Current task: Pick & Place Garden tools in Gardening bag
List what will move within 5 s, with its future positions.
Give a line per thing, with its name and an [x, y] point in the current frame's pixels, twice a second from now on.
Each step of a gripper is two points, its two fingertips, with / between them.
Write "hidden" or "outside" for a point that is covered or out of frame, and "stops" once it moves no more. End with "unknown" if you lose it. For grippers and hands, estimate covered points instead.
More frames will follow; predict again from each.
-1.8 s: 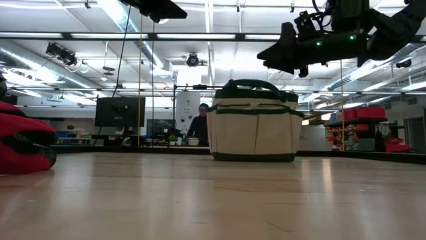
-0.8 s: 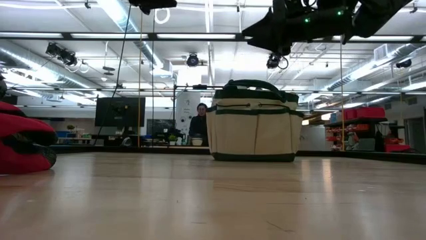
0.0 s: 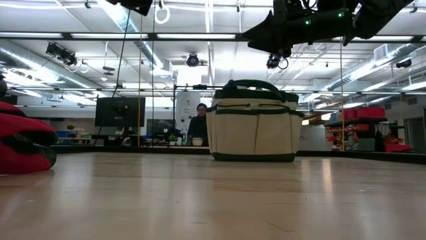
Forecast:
robot's left gripper: [151, 4]/[149, 3] [145, 7]/[142, 5] [141, 51]/[129, 31] [127, 67]/[113, 39] [79, 67]/[75, 40] [33, 75]/[44, 53] [9, 101]/[27, 89] [5, 119]/[29, 114] outside/[16, 136] outside/[9, 138] [0, 139]/[7, 139]

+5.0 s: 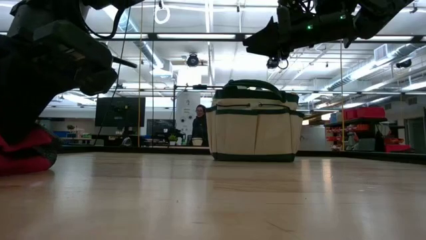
red and black gardening glove: [17, 144] [19, 143] [45, 99] [118, 43] [164, 28] [197, 3] hidden hidden hidden hidden hidden
robot's left gripper: [0, 139]/[7, 139] [1, 138]/[3, 138] [65, 93]/[66, 92] [150, 31]/[150, 31] [180, 14]/[180, 13] outside outside outside outside outside outside
robot's right gripper: [244, 42]/[247, 49] [244, 42]/[247, 49] [244, 35]/[247, 41] [244, 32]/[248, 40] [245, 22]/[245, 32] [247, 1]/[246, 13] outside outside stops

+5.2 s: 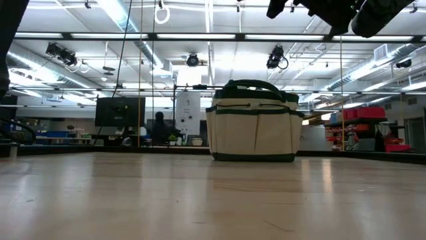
red and black gardening glove: hidden [244, 1] [244, 1] [244, 1] [245, 1] [245, 2] [242, 19] [260, 24] [273, 31] [277, 39] [276, 49]
robot's right gripper: outside outside outside outside outside outside [250, 7]/[250, 7] [264, 11]/[264, 11] [278, 23]/[278, 23] [283, 28]/[283, 28] [280, 41]/[280, 41]

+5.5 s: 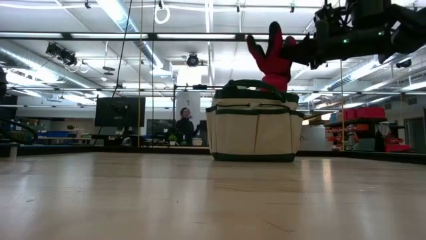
red and black gardening glove: [274, 59] [269, 69] [269, 72] [264, 85] stops
robot's left gripper: outside outside outside outside outside outside outside outside outside [187, 30]/[187, 30] [143, 57]/[143, 57]
robot's right gripper: [278, 54]/[278, 54] [272, 65]/[272, 65] [272, 66]/[273, 68] [271, 66]/[275, 72] [271, 55]/[276, 63] [276, 57]/[278, 63] [282, 56]/[282, 56] [282, 53]/[282, 54] [282, 53]/[282, 54] [281, 57]/[281, 58] [281, 57]/[281, 58]

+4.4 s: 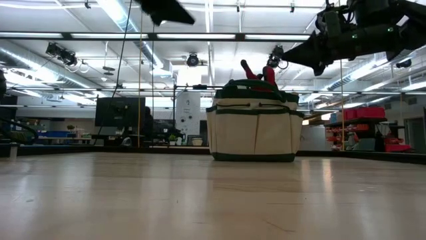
robot's left gripper: [194, 20]/[194, 20] [151, 52]/[151, 52] [117, 63]/[117, 63] [106, 62]/[106, 62] [101, 50]/[101, 50] stops

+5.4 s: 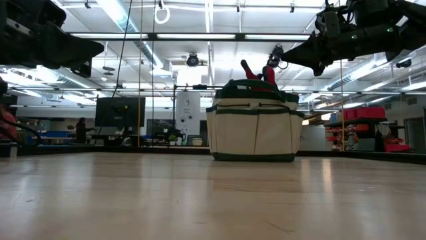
robot's right gripper: [281, 57]/[281, 58] [281, 57]/[281, 58] [282, 54]/[282, 55] [305, 27]/[305, 29] [326, 29]/[325, 30] [333, 41]/[332, 42] [339, 50]/[338, 51] [342, 56]/[340, 57] stops

